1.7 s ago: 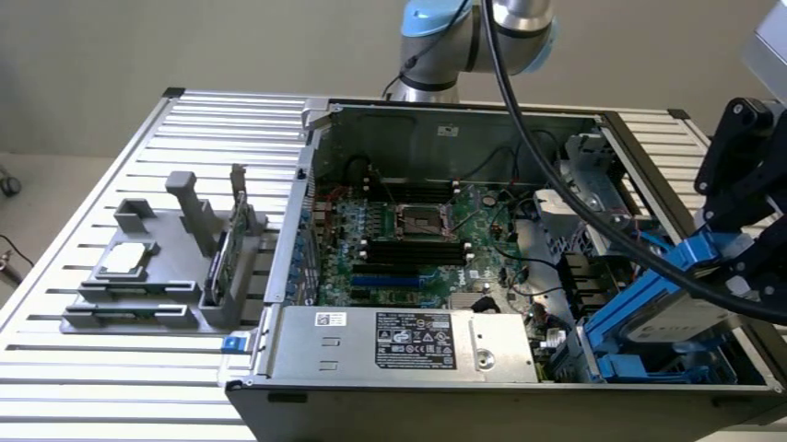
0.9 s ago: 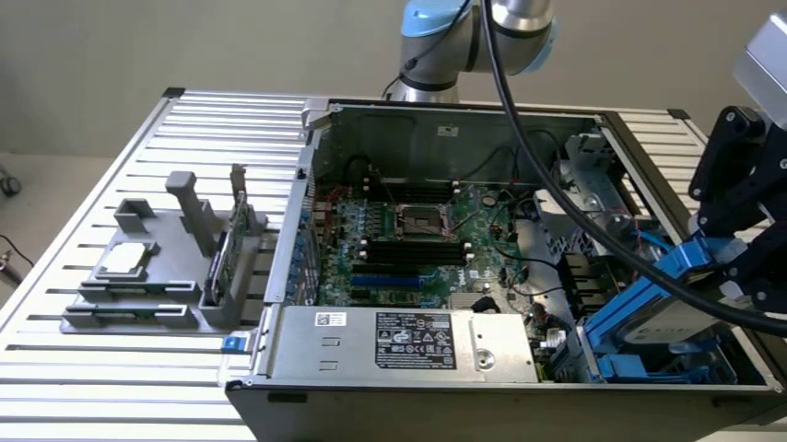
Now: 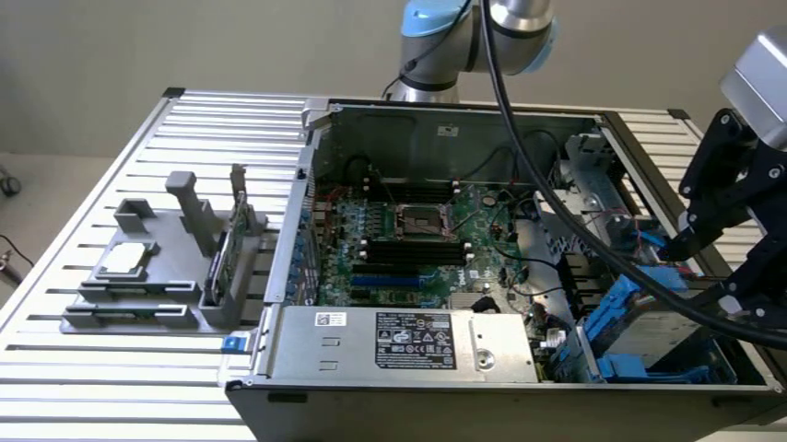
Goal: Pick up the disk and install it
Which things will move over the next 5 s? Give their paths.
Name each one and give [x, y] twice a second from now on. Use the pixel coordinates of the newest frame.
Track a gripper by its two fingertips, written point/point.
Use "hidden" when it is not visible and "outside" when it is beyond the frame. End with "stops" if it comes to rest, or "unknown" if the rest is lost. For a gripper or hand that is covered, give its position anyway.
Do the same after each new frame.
hard disk in blue caddy: [631, 330] [624, 335] [618, 339] [611, 344] stops
gripper: [673, 269]/[694, 312] [669, 267]/[693, 316] [667, 269]/[691, 318] [666, 273]/[690, 321] [659, 276]/[682, 323] [657, 289]/[669, 313] [663, 304]/[665, 308] [669, 311]/[669, 312] [666, 317]/[667, 318] [661, 322]/[661, 323] [656, 327]/[656, 328]

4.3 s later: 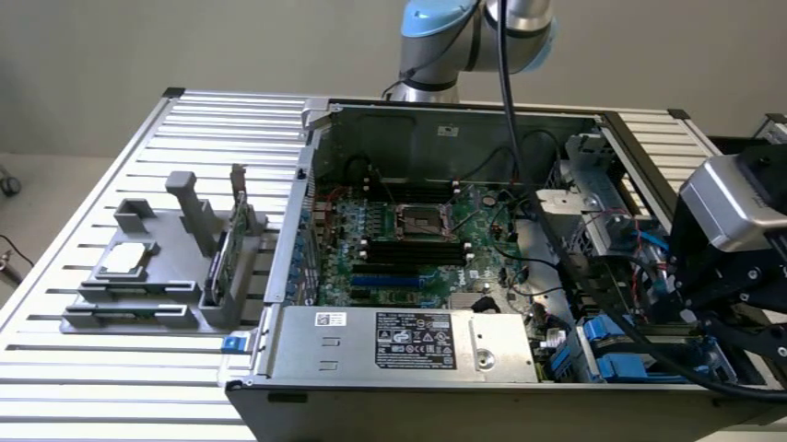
gripper: [663, 320]/[663, 321] [658, 325]/[658, 326] [652, 330]/[653, 330] [648, 334]/[648, 335] [643, 338]/[644, 339] [642, 339]/[643, 340] [645, 336]/[645, 337] [656, 326]/[656, 327] stops

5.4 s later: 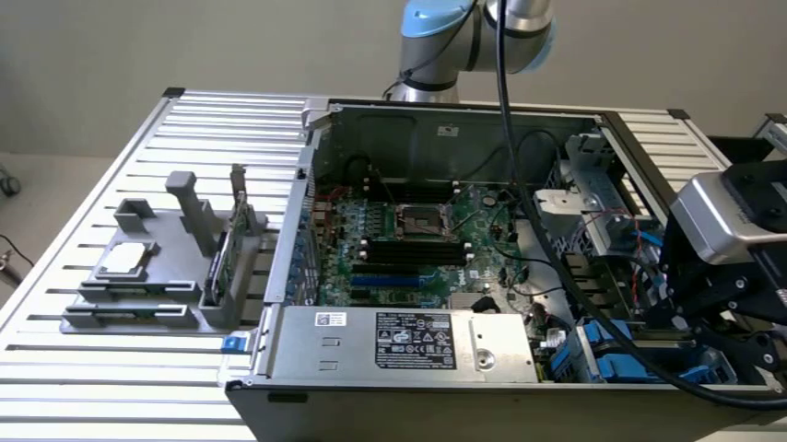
gripper: [656, 325]/[657, 326] [658, 325]/[659, 325] [659, 324]/[659, 325] [659, 322]/[659, 322] [659, 319]/[659, 320] [659, 317]/[659, 318] [659, 315]/[659, 315] [658, 312]/[658, 313] stops

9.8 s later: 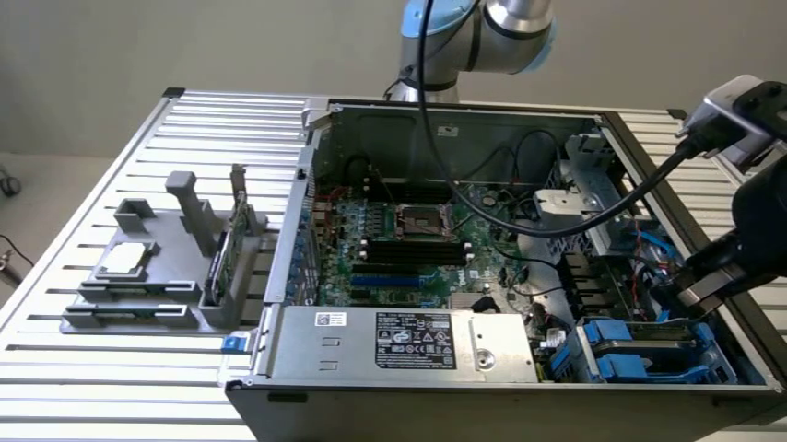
gripper: [663, 302]/[662, 302] [664, 302]/[664, 303] [666, 303]/[665, 303] [667, 303]/[667, 303] [669, 304]/[668, 304] [671, 304]/[670, 304] [673, 305]/[672, 305] [674, 306]/[674, 306] stops

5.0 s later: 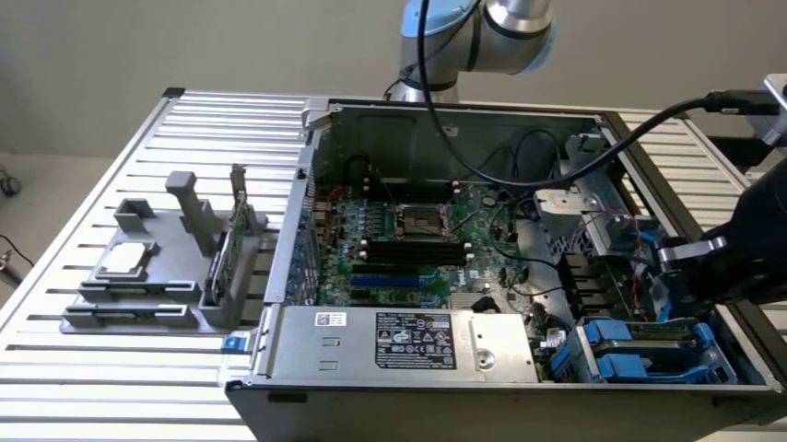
gripper: [680, 309]/[679, 309] [681, 310]/[681, 310] [683, 311]/[682, 311] [685, 313]/[684, 312] [687, 314]/[686, 314] [689, 315]/[688, 315] [692, 314]/[691, 313] [700, 309]/[699, 309] [710, 304]/[709, 303] [716, 303]/[715, 303] [718, 308]/[717, 308]

